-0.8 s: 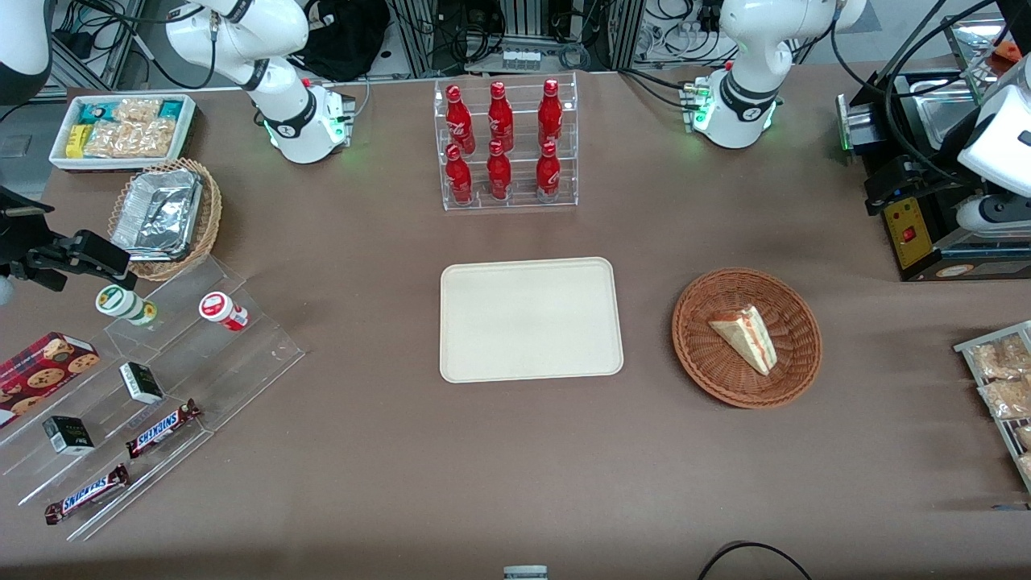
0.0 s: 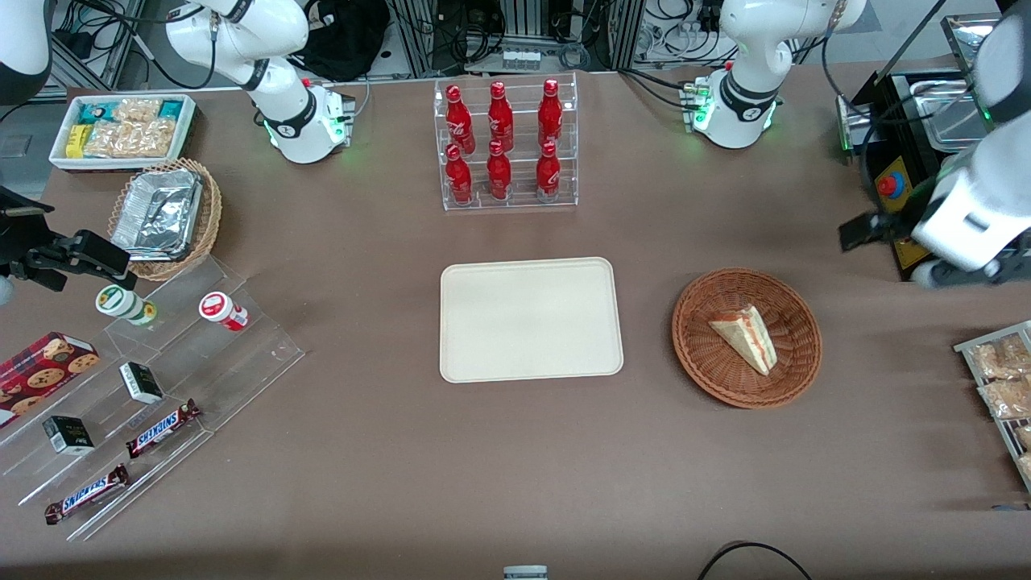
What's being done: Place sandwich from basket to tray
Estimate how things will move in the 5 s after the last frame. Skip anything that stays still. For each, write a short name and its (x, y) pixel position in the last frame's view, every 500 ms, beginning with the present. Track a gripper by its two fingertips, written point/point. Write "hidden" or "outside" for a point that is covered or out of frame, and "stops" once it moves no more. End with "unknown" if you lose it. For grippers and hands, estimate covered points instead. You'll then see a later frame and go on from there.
triangular sandwich: (746, 337) (746, 337) (746, 337) (746, 337) (749, 338) (740, 339) (665, 328) (590, 316) (551, 315) (533, 317) (533, 317)
gripper: (847, 242)/(912, 235) (782, 308)/(830, 290) (748, 323)/(782, 297) (734, 334)/(766, 309) (734, 337)/(754, 322) (766, 323)/(772, 318) (692, 291)/(700, 288) (580, 280)/(587, 279) (537, 295)/(544, 294) (529, 301)/(538, 300) (527, 292)/(569, 286)

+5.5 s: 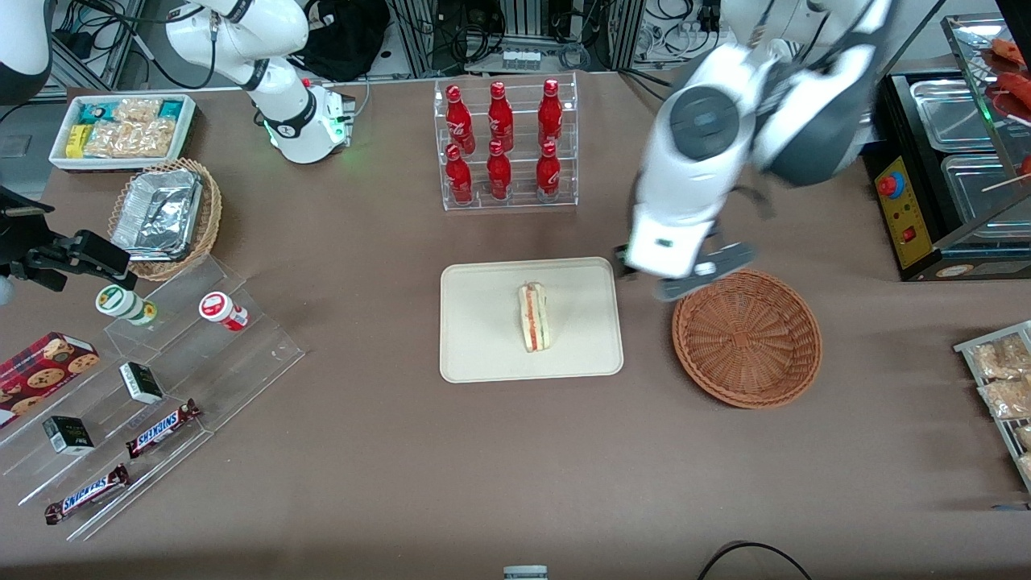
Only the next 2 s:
gripper: (633, 275)/(683, 250) (771, 240)/(828, 213) (824, 211)/(888, 193) (864, 201)/(929, 189) (842, 217)/(911, 209)

